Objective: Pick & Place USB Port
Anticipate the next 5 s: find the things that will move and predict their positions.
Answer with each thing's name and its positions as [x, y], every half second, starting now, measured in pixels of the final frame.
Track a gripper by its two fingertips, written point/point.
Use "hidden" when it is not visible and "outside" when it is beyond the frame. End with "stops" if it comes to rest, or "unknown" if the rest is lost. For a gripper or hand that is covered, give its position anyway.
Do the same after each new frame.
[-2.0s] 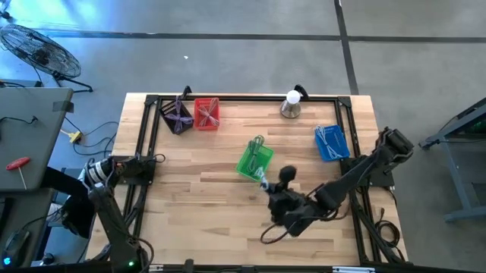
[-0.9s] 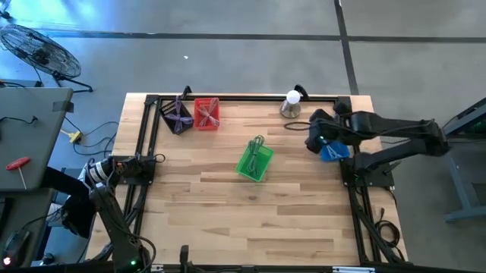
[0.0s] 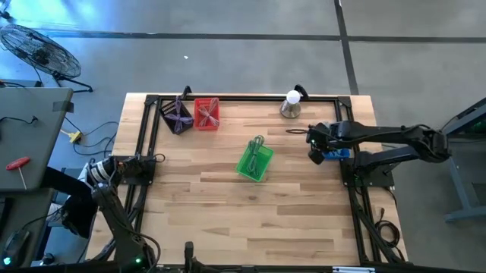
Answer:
robot's left gripper: [218, 271]/outside [218, 270]/outside [209, 237]/[213, 244] [205, 169]/[209, 177] [230, 154]/[232, 162] [245, 156]/[245, 157] [218, 157]/[218, 157] [197, 165]/[197, 165] [193, 171]/[193, 171] [194, 179]/[194, 179] [199, 172]/[199, 172]
robot's right gripper: [323, 144]/[325, 142] [322, 143]/[329, 137] [315, 138]/[323, 130] [274, 145]/[277, 134] [260, 147]/[261, 134] [265, 153]/[265, 152] [295, 156]/[295, 156] [311, 160]/[311, 160] [321, 164]/[321, 164] [317, 170]/[317, 170] [315, 169]/[315, 169]

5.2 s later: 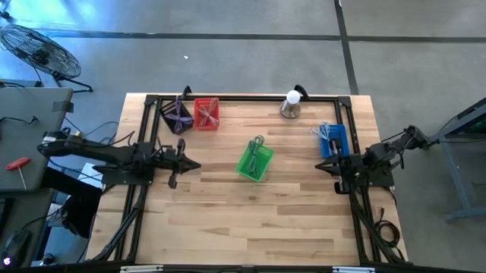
robot's left gripper: [200, 167]/[200, 167] [194, 167]/[194, 167] [192, 167]/[192, 167] [191, 166]/[191, 166] [191, 165]/[191, 165] [191, 166]/[191, 166] [192, 166]/[192, 166] [192, 169]/[192, 169] [191, 177]/[191, 177] stops
robot's right gripper: [315, 167]/[315, 167] [315, 169]/[315, 169] [320, 163]/[320, 163] [317, 163]/[317, 163] [310, 164]/[310, 164] [307, 159]/[307, 159] [305, 157]/[305, 157] stops

